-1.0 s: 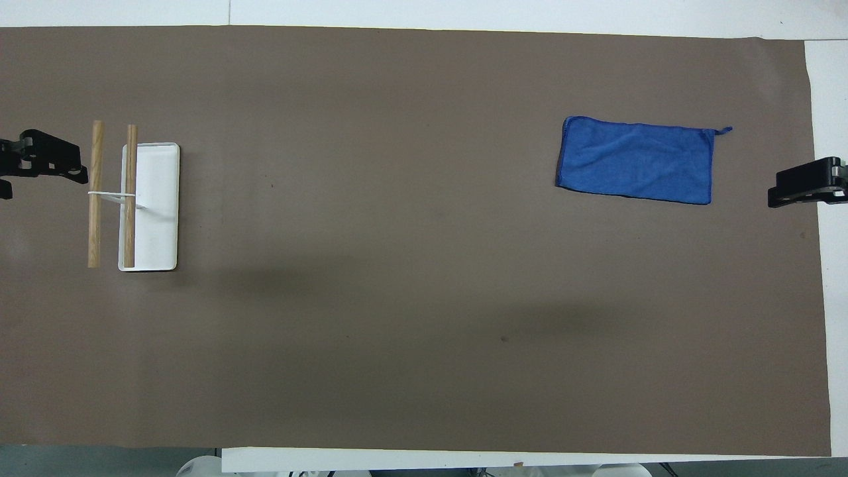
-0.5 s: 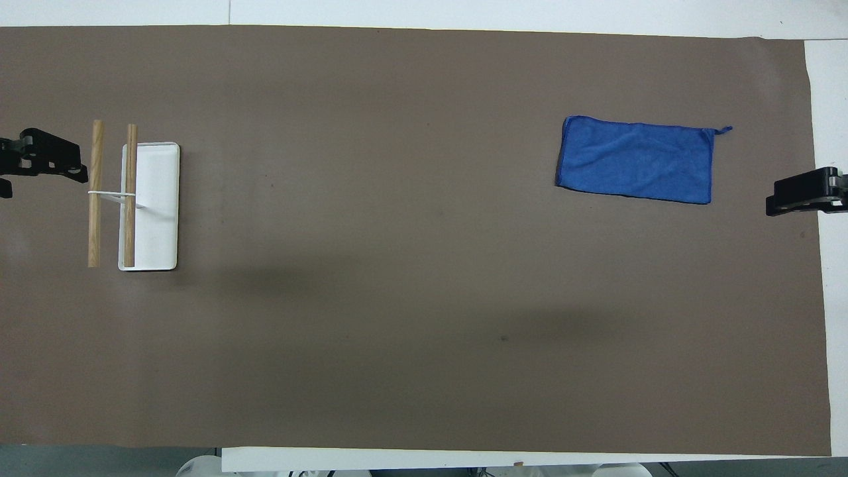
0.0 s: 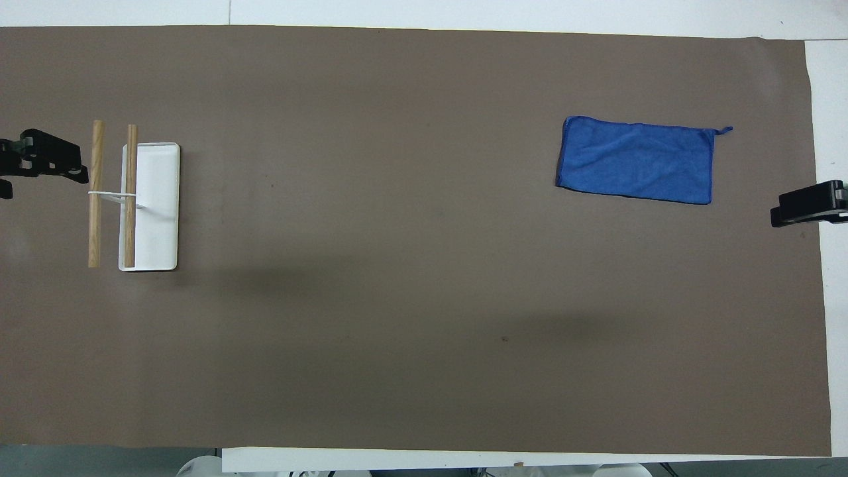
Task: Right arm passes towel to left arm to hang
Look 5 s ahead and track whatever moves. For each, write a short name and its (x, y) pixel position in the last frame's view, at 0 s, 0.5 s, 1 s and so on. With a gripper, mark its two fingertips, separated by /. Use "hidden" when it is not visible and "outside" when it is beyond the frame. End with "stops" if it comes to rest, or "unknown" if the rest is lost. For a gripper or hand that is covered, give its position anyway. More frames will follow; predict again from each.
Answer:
blue towel: (636, 160) (636, 160) (636, 160) (636, 160) (634, 161) (625, 164) (565, 164) (447, 176) (342, 193) (307, 210) (306, 209)
robot's left gripper: (78, 175)/(7, 190) (78, 175)/(7, 190) (78, 175)/(7, 190) (78, 175)/(7, 190) (78, 175)/(7, 190) (82, 175)/(11, 189) (85, 179)/(14, 193) (134, 152)/(71, 185) (260, 125)/(229, 183) (285, 150)/(263, 201) (279, 187)/(254, 235)
robot's right gripper: (846, 213)/(770, 211) (701, 150)/(646, 150) (648, 168)/(605, 167) (646, 177)/(607, 178) (638, 177)/(612, 177) (629, 174)/(626, 174) (592, 160)/(589, 159) (470, 162)/(467, 160) (354, 170)/(352, 167) (324, 182)/(322, 179) (325, 181)/(323, 178)

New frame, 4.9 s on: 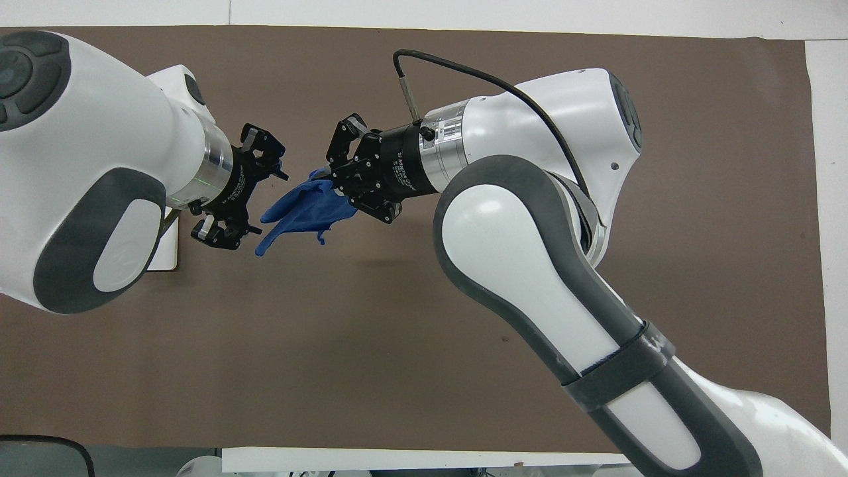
blue towel: (306, 209) (307, 209) (306, 209) (310, 208) (308, 193) (207, 172) (124, 173) (98, 186) (98, 187) (108, 191) (109, 192)
robot's left gripper: (277, 175)/(253, 225) (278, 199)/(261, 236) (278, 195)/(267, 223) (275, 203)/(274, 204) (248, 160)/(247, 161) (156, 139)/(155, 141) (34, 148)/(34, 150) outside outside (8, 190)/(8, 191) (3, 202)/(3, 204)
robot's right gripper: (325, 181)/(323, 178) (325, 181)/(323, 178) (324, 182)/(322, 179) (323, 182)/(322, 179) (337, 188)/(321, 163) (491, 169)/(441, 146) (702, 137)/(642, 131) outside/(776, 158) outside/(784, 177) outside/(781, 191) outside/(788, 200)

